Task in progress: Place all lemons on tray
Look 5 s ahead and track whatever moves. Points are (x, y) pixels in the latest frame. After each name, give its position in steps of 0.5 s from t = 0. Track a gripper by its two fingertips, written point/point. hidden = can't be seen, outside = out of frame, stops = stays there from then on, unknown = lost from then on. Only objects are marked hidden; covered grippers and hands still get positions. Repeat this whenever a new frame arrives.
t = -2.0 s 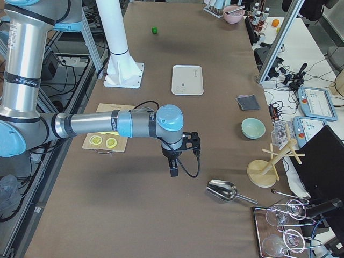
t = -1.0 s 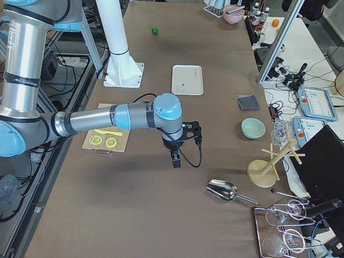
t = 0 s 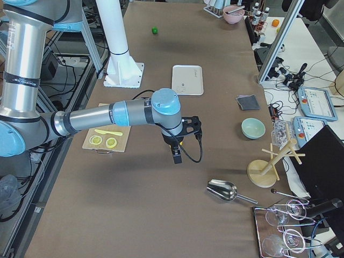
green lemon: (155, 31) (155, 31) (155, 31) (155, 31) (155, 31) (155, 31) (155, 31) (155, 31) (155, 31) (155, 30) (165, 35)
robot's left gripper: outside/(192, 1) (189, 8)/(184, 11) (175, 16)/(168, 18) (165, 21)/(158, 21) (159, 26)/(152, 25) (159, 29)/(152, 28) (159, 31)/(152, 30) (157, 32)/(150, 31) (155, 33)/(151, 32) (155, 33)/(151, 32) (159, 37)/(155, 36)

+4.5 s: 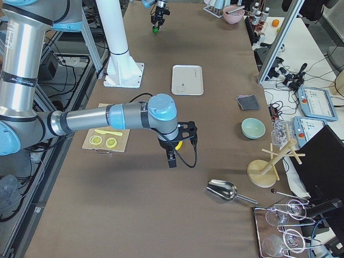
green lemon: (155, 30) (165, 35) (175, 41) (184, 47) (192, 54) (193, 61) (194, 67) (194, 70) stops
robot's left gripper: (155, 33)/(151, 32) (159, 37)/(156, 36) (171, 43)/(168, 42) (184, 49)/(182, 48) (192, 58)/(190, 58) (191, 68)/(190, 69) (190, 66)/(187, 68) (195, 50)/(192, 52) (199, 26)/(196, 29) (199, 14)/(194, 17) (199, 13)/(194, 16)
robot's right gripper: (172, 146)/(174, 165) (172, 146)/(174, 165) (172, 146)/(174, 165) (172, 146)/(174, 165) (172, 146)/(174, 165) (172, 146)/(174, 165) (172, 144)/(174, 163) (173, 140)/(174, 158) (175, 130)/(176, 149) (178, 127)/(179, 144) (177, 127)/(184, 139)

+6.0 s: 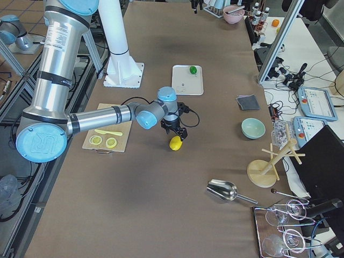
yellow lemon: (176, 143) (176, 143) (176, 141) (177, 137) (179, 120) (181, 91) (183, 81) (184, 78) hidden hidden (190, 69)
robot's left gripper: (199, 13)/(194, 17) (199, 14)/(194, 17) (199, 14)/(193, 17) (198, 14)/(193, 17) (199, 14)/(194, 17) (199, 14)/(194, 17) (199, 14)/(194, 18) (199, 14)/(194, 18) (199, 13)/(194, 17) (201, 1)/(196, 5) outside
robot's right gripper: (169, 134)/(182, 141) (173, 137)/(185, 143) (171, 142)/(183, 148) (172, 141)/(181, 146) (178, 118)/(183, 126) (180, 89)/(182, 96) (182, 77)/(183, 84) (186, 71)/(187, 81) (197, 78)/(199, 88) (203, 101)/(206, 112) (194, 141)/(197, 158)

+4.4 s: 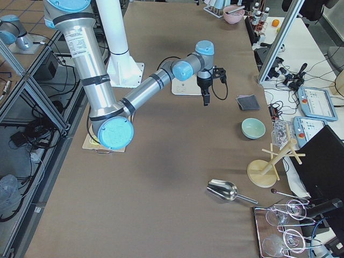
robot's left gripper: (201, 5)/(196, 9) outside outside outside stops
robot's right gripper: (202, 93)/(205, 105) (199, 130)/(202, 145) (178, 167)/(178, 185) (174, 171)/(174, 191) (174, 171)/(174, 190) (174, 170)/(175, 189) (176, 166)/(177, 185) (176, 164)/(177, 182) stops

